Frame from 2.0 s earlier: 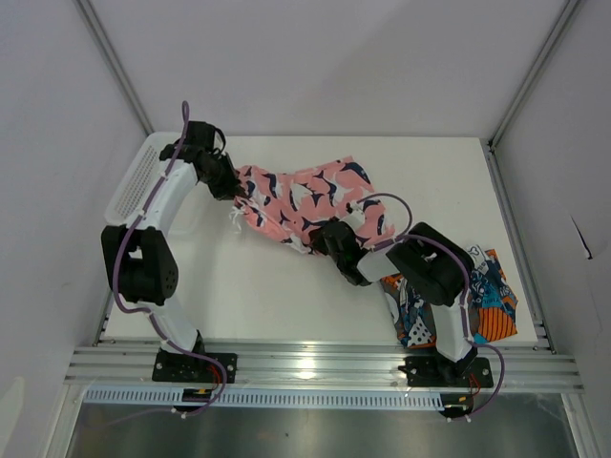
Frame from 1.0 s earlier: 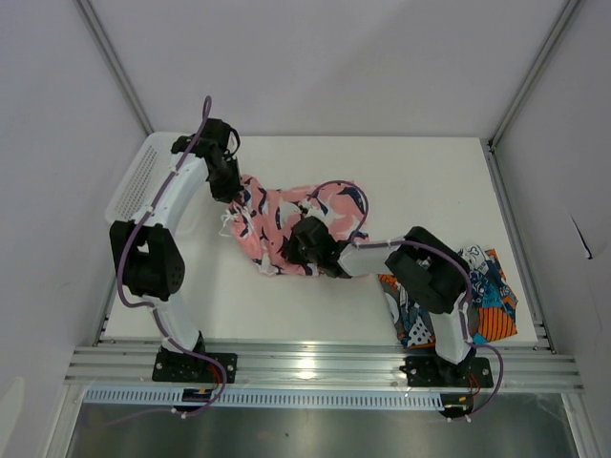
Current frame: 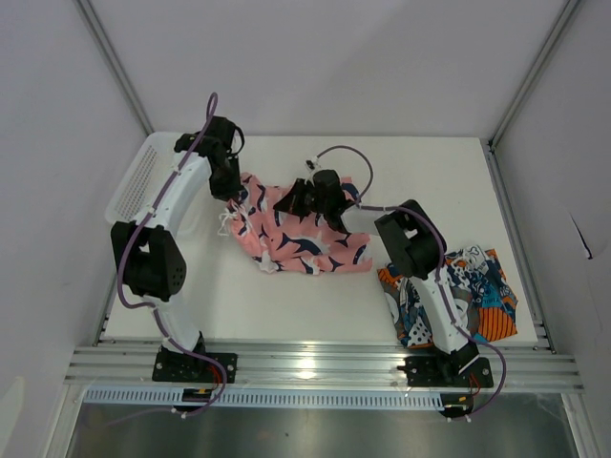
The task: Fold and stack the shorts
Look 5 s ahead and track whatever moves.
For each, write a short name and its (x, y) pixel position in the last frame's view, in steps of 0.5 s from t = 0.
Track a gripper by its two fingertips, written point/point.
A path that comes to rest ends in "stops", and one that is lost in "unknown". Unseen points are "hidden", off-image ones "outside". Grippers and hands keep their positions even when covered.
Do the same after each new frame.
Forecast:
pink shark-print shorts: (301, 229) (302, 229) (303, 228) (301, 229) (297, 233) (292, 237) (284, 247) (283, 248) (283, 249) (285, 251) (290, 256)
robot's left gripper: (236, 202)/(236, 202) (237, 203)/(237, 203) (245, 198)/(245, 198) (249, 194)/(249, 194) (252, 190)/(252, 190) (250, 193)/(250, 193) (239, 205)/(239, 205) (238, 205)/(238, 205) (240, 204)/(240, 204) (256, 212)/(256, 212) (285, 234)/(285, 234)
robot's right gripper: (275, 208)/(275, 208) (270, 194)/(270, 194) (275, 198)/(275, 198) (302, 168)/(304, 169) (329, 228)/(329, 228) (297, 259)/(297, 259) (274, 267)/(277, 266) (309, 236)/(318, 237) (330, 251)/(336, 252) (327, 249)/(331, 250) (327, 249)/(331, 250)

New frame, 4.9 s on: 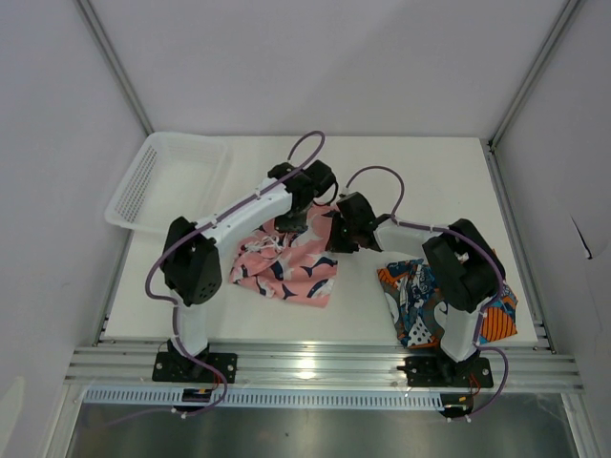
pink shark-print shorts: (290, 256) (292, 259) (296, 260) (299, 259) (302, 258) (305, 255) (306, 254) (309, 252) stops
robot's left gripper: (283, 232)/(283, 232) (300, 247)/(300, 247) (302, 250)/(302, 250) (304, 252)/(304, 252) (300, 237)/(300, 237) (299, 237)/(299, 237) (312, 231)/(312, 231) (318, 243)/(318, 243) (317, 235)/(342, 241) (293, 205)/(322, 205) (304, 243)/(328, 246)
robot's right gripper: (327, 249)/(331, 250) (325, 248)/(329, 249) (332, 247)/(336, 248) (345, 245)/(353, 247) (349, 228)/(355, 230) (329, 219)/(329, 219) (327, 223)/(327, 223) (327, 223)/(327, 223) (331, 218)/(333, 220) (346, 194)/(357, 206) (351, 226)/(365, 240)

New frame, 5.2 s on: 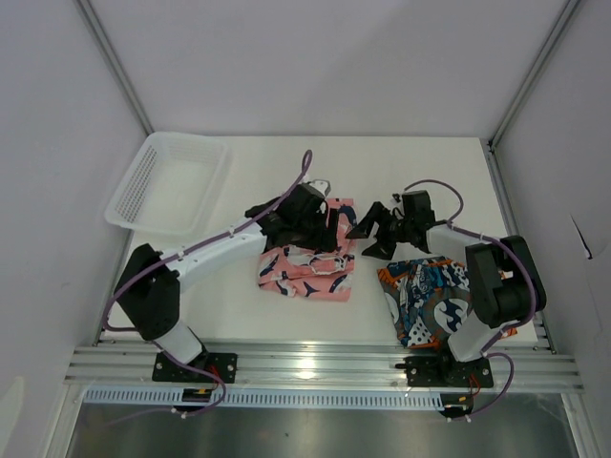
robot's left gripper: (311, 241)/(336, 246) (318, 251)/(346, 260) (314, 246)/(342, 255) (319, 248)/(346, 257) (319, 253)/(343, 262) (322, 259)/(332, 263) (319, 257)/(335, 264) (324, 243)/(349, 252) (270, 218)/(298, 216) (254, 217)/(282, 213) (246, 213)/(274, 208)
robot's right gripper: (346, 236)/(361, 251) (339, 235)/(354, 250) (338, 235)/(352, 250) (338, 228)/(352, 243) (334, 231)/(347, 243) (335, 228)/(341, 233) (331, 218)/(333, 219) (324, 208)/(335, 216) (339, 201)/(362, 215) (310, 261)/(336, 281) (302, 269)/(323, 293)

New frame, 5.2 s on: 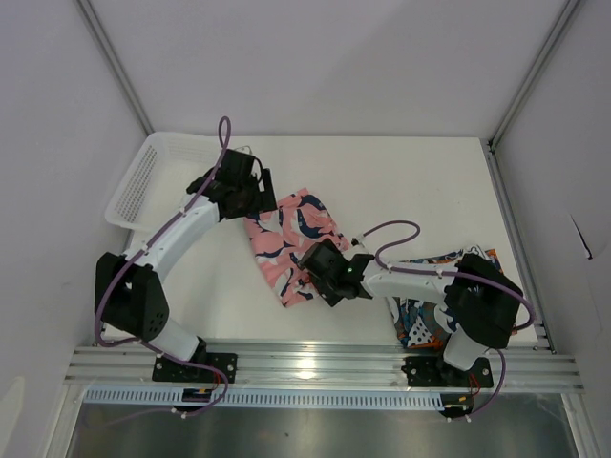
pink shark-print shorts: (303, 247) (302, 247) (311, 238) stops
robot's left gripper: (245, 213)/(274, 207) (246, 212)/(274, 206) (254, 216)/(281, 211) (249, 225)/(276, 221) (254, 227)/(279, 223) (258, 224)/(282, 221) (268, 223)/(276, 222) (278, 225)/(279, 225) (271, 226)/(288, 223) (267, 227)/(283, 221) (274, 230)/(291, 225)
robot's right gripper: (301, 265)/(321, 290) (325, 274)/(327, 276) (341, 240)/(359, 241) (347, 233)/(375, 234) (346, 242)/(370, 244) (348, 241)/(366, 244) (351, 242)/(358, 244) stops

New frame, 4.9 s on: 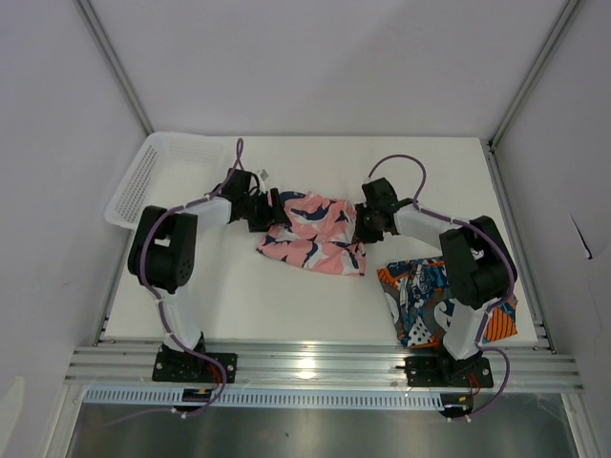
pink shark-print shorts: (313, 234) (314, 233) (323, 238) (349, 236) (391, 242) (414, 260) (437, 279) (451, 293) stops
robot's left gripper: (274, 230)/(291, 225) (282, 230)/(283, 230) (288, 237)/(288, 237) (306, 239)/(306, 239) (348, 253)/(348, 253) (393, 286)/(393, 286) (405, 302)/(405, 302) (407, 307)/(407, 307) (390, 310)/(420, 316) (372, 280)/(405, 284) (394, 285)/(420, 295)
robot's right gripper: (353, 241)/(355, 241) (352, 239)/(352, 239) (359, 238)/(359, 238) (386, 229)/(386, 229) (438, 239)/(438, 239) (489, 268)/(489, 268) (500, 283)/(500, 283) (495, 283)/(495, 283) (494, 267)/(515, 287) (498, 231)/(523, 256) (445, 243)/(458, 266)

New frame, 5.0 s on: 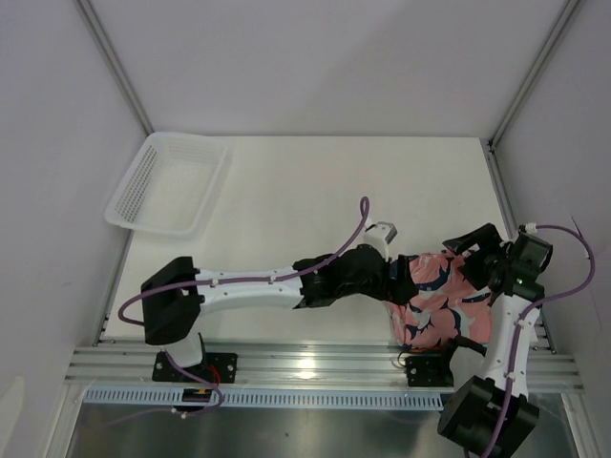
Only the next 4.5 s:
pink shark-print shorts: (450, 297) (449, 297) (447, 295) (442, 296) (442, 296) (437, 287) stops
robot's left gripper: (389, 282)/(417, 291) (409, 301)/(434, 314) (411, 296)/(436, 309) (408, 267)/(433, 275) (413, 267)/(432, 273) (405, 265)/(412, 265) (405, 264)/(412, 265) (398, 264)/(415, 266) (395, 253)/(418, 258) (409, 302)/(421, 308)
robot's right gripper: (446, 242)/(459, 265) (442, 248)/(450, 272) (449, 236)/(460, 258) (449, 233)/(460, 254) (445, 249)/(458, 271) (466, 262)/(479, 291) (486, 280)/(494, 313) (487, 281)/(496, 314) (486, 235)/(502, 267) (459, 244)/(461, 248)

